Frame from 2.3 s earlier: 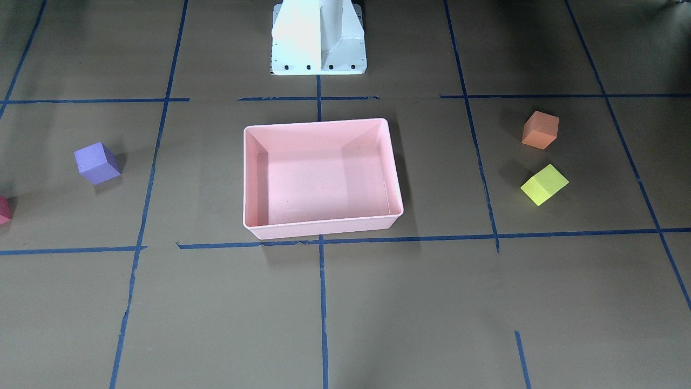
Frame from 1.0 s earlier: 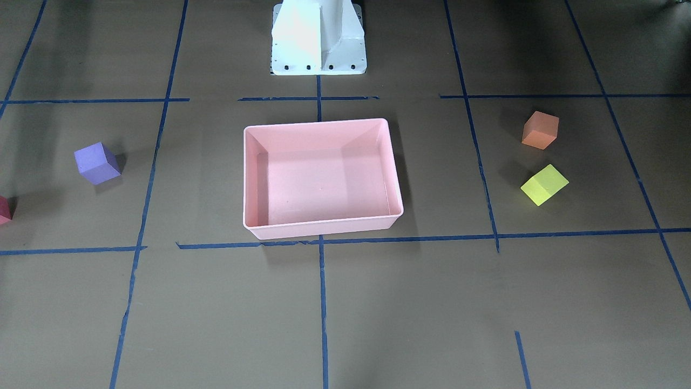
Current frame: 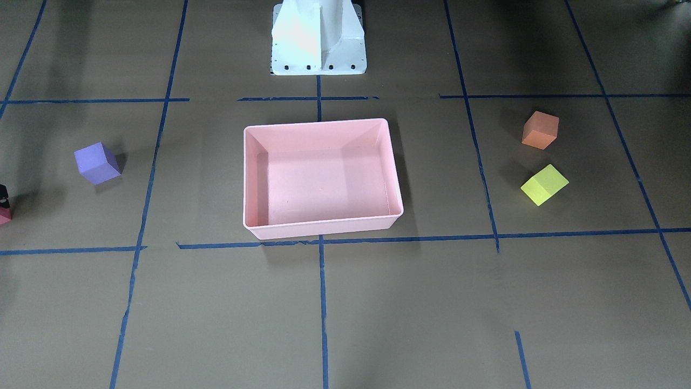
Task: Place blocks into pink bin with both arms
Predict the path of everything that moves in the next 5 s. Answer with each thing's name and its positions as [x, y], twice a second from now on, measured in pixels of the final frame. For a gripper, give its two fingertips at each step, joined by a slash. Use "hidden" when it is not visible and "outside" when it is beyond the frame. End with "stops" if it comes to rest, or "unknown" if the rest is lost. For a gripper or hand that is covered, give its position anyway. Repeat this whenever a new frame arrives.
red block: [1, 210] [10, 207] [47, 202] [143, 190] [239, 179] [303, 172] stops
robot's left gripper: outside outside outside outside outside outside [682, 151]/[640, 141] [616, 152]/[583, 155] [570, 164]/[540, 175] [558, 173]/[529, 185] [553, 172]/[523, 184]
robot's right gripper: [7, 205]/outside [9, 210]/outside [71, 194]/[38, 201] [226, 167]/[197, 166] [300, 152]/[272, 148] [308, 153]/[267, 149] [267, 172]/[223, 172] [177, 199]/[127, 205] [69, 206]/[13, 223] [40, 202]/outside [35, 200]/outside

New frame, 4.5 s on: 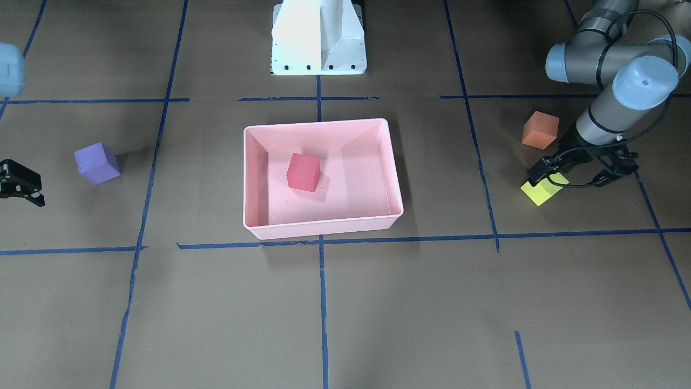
yellow block: [544, 185] [544, 186] [543, 186] [522, 184] [459, 175] [396, 166] [375, 166] [368, 165] stops
purple block: [97, 163] [97, 163] [97, 163] [97, 163] [97, 163] [97, 163] [97, 163] [98, 163] [99, 164] [101, 164] [123, 166]
robot's left gripper: [558, 173]/[529, 185] [553, 172]/[523, 184] [546, 174]/[519, 184] [535, 183]/[518, 188] [495, 183]/[475, 184] [402, 163]/[380, 162] [381, 150]/[343, 145] [381, 148]/[340, 142] [380, 146]/[340, 140] [381, 146]/[341, 140] [393, 146]/[353, 140]
robot's right gripper: [40, 202]/outside [35, 200]/outside [33, 197]/outside [31, 191]/outside [9, 173]/outside outside [43, 157]/outside [90, 156]/[48, 169] [110, 154]/[71, 166] [115, 158]/[87, 167] [129, 156]/[104, 164]

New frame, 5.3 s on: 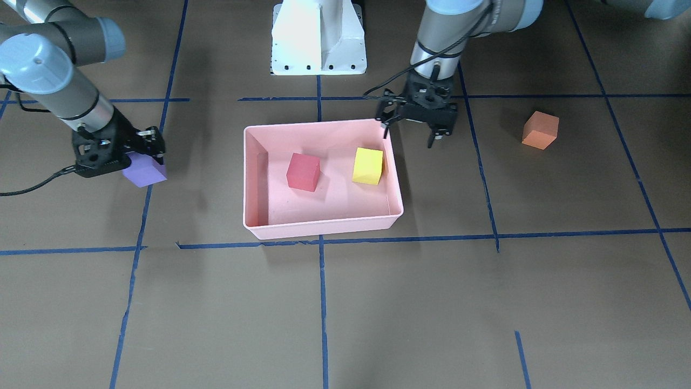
purple block: [144, 168] [217, 163] [263, 177] [294, 202] stops
orange block: [540, 130] [540, 130] [540, 130] [540, 130] [540, 130] [538, 131] [532, 134] [526, 137] [501, 142] [438, 150] [375, 158]
robot's left gripper: [425, 147]/[385, 138] [508, 148]/[467, 135] [570, 140]/[531, 122] [592, 140]/[555, 126] [566, 137]/[533, 124] [551, 133]/[520, 121] [544, 135]/[523, 126] [537, 136]/[518, 128] [513, 147]/[492, 139] [442, 147]/[418, 141] [360, 153]/[333, 149]
robot's right gripper: [163, 161]/[137, 167] [232, 158]/[203, 159] [297, 156]/[268, 152] [308, 155]/[267, 150] [303, 157]/[262, 153] [299, 158]/[258, 154] [295, 159]/[255, 155] [292, 160]/[251, 156] [262, 161]/[219, 163] [211, 172]/[165, 179] [151, 176]/[103, 187]

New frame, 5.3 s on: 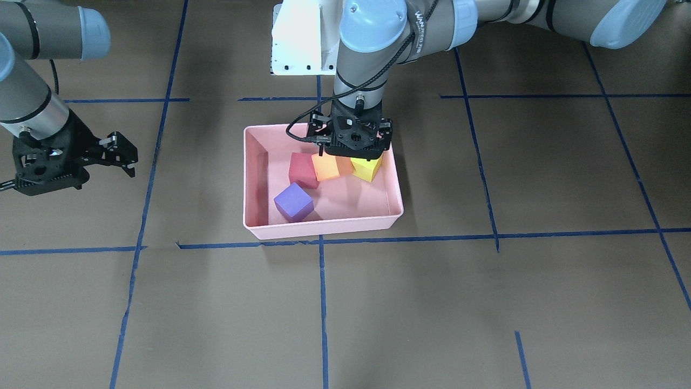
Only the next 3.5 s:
robot's left gripper: [363, 158]/[320, 154] [434, 163]/[391, 153] [565, 179]/[519, 164] outside/[656, 151] outside outside stops
robot's right gripper: [132, 173]/[83, 185] [64, 168]/[12, 184] outside outside outside stops

